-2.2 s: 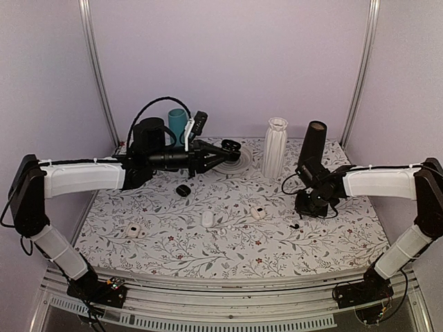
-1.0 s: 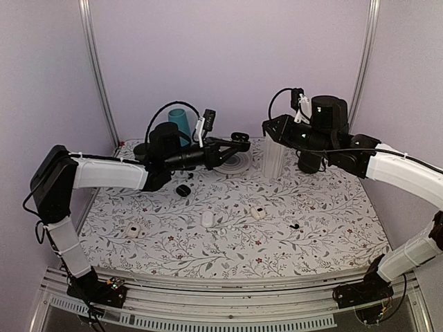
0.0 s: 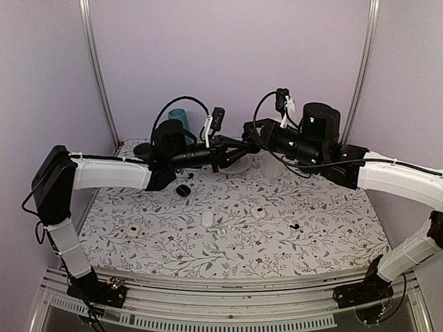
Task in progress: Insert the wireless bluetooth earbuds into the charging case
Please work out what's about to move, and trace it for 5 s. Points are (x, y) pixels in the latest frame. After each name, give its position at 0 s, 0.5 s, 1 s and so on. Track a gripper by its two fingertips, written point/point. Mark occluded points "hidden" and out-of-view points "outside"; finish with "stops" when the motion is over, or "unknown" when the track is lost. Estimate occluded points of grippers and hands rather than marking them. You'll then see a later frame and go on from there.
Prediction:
black charging case: (252, 143) (252, 143) (251, 141) (248, 139) (246, 138) (244, 137) (244, 137) (243, 136) (243, 134) (239, 135) (235, 136)
black earbud: (246, 135) hidden hidden hidden hidden hidden hidden hidden hidden (235, 136) (233, 136)
robot's left gripper: (248, 146)/(249, 149) (248, 145)/(250, 148) (248, 143)/(250, 146) (245, 142)/(248, 145) (243, 141)/(245, 144) (241, 141)/(244, 144) (241, 141)/(244, 144) (241, 140)/(243, 144) (240, 137)/(243, 141) (235, 136)/(237, 140) (230, 139)/(232, 143)
robot's right gripper: (245, 126)/(249, 127) (245, 127)/(248, 128) (244, 128)/(247, 129) (242, 128)/(245, 129) (239, 127)/(243, 129) (238, 128)/(242, 130) (237, 129)/(243, 130) (237, 128)/(244, 130) (242, 126)/(252, 129) (263, 121)/(279, 127) (291, 169)/(306, 175)

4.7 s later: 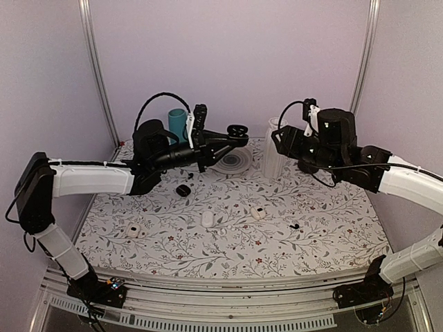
black earbud: (295, 226) (295, 226) (295, 226) (295, 226) (295, 226) (293, 224) (286, 219) stops
robot's right gripper: (273, 134)/(290, 139) (293, 189)/(307, 196) (297, 216)/(306, 222) (297, 221)/(304, 226) (296, 223)/(301, 227) (294, 221)/(297, 223) (285, 215)/(289, 216) stops

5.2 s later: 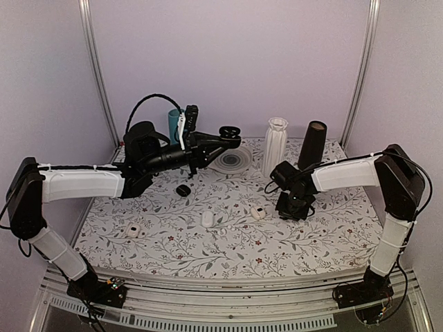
black charging case: (230, 137) (230, 137) (230, 137) (230, 152) (234, 164) (238, 176) (236, 182) (231, 170) (230, 162) stops
black earbud: (228, 137) (228, 137) (228, 137) (228, 152) (232, 164) (237, 175) (235, 181) (229, 170) (228, 162) stops
black earbud: (284, 218) (284, 218) (285, 217) hidden hidden (283, 211) (311, 245) (316, 250) (316, 250) (316, 250) (308, 250)
robot's left gripper: (225, 141)/(227, 144) (225, 141)/(227, 144) (225, 140)/(227, 144) (224, 154)/(226, 157) (227, 169)/(227, 172) (233, 179)/(233, 181) (231, 184)/(230, 185) (225, 173)/(226, 175) (224, 164)/(225, 166) stops
robot's right gripper: (284, 216)/(290, 218) (285, 216)/(289, 218) (287, 214)/(291, 215) (287, 193)/(291, 193) (281, 167)/(284, 166) (263, 165)/(266, 163) (264, 172)/(267, 171) (305, 219)/(316, 221) (310, 242)/(325, 249) (306, 242)/(321, 250) (296, 247)/(311, 254)

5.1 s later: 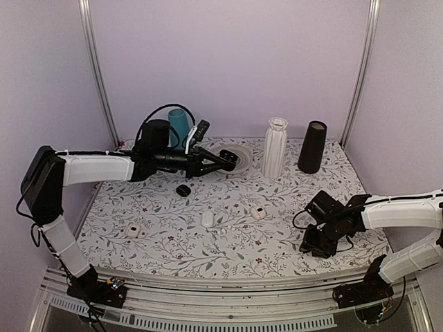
robot's right gripper: (300, 248)/(313, 254) (305, 246)/(314, 250) (302, 243)/(307, 245) (295, 237)/(304, 239) (296, 243)/(306, 244) (297, 245)/(306, 244) (298, 248)/(307, 247) (298, 248)/(305, 247) stops

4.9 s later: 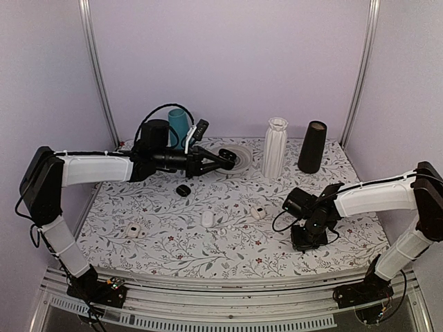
black charging case: (227, 159) (226, 154) (231, 152) (238, 154) (243, 150) (247, 147) stops
black earbud: (225, 159) (224, 154) (229, 152) (236, 154) (240, 150) (245, 147) stops
black earbud: (302, 249) (294, 229) hidden hidden hidden (254, 139) (253, 141) stops
robot's left gripper: (221, 162)/(222, 164) (222, 158)/(223, 160) (227, 156)/(229, 158) (234, 159)/(236, 161) (240, 156)/(242, 158) (243, 151)/(244, 153) (244, 150)/(245, 152) stops
robot's right gripper: (298, 248)/(303, 248) (291, 226)/(295, 226) (278, 184)/(282, 185) (268, 149)/(272, 150) (259, 133)/(263, 134) (255, 135)/(259, 136) (255, 136)/(258, 137) (254, 136)/(257, 137) (251, 137)/(255, 138) stops

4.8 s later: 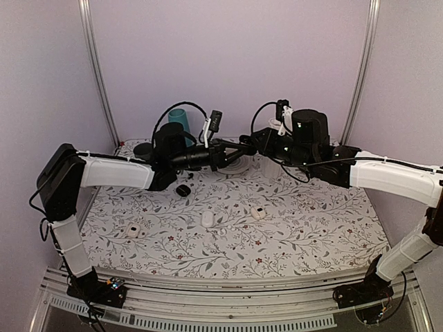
black charging case: (248, 145) (247, 144) (247, 144) (246, 141) (244, 137) (242, 138) (242, 144) stops
black earbud: (246, 145) (245, 144) (245, 144) (244, 141) (242, 137) (239, 138) (239, 144) stops
robot's left gripper: (243, 147)/(245, 149) (243, 147)/(245, 148) (242, 145)/(244, 146) (242, 146)/(244, 148) (239, 139)/(240, 141) (237, 141)/(238, 144) (236, 148)/(235, 152) stops
robot's right gripper: (251, 137)/(255, 139) (250, 137)/(255, 139) (248, 139)/(254, 141) (246, 140)/(255, 143) (247, 133)/(262, 138) (258, 117)/(272, 125) (253, 128)/(252, 132) (250, 138)/(244, 142) stops

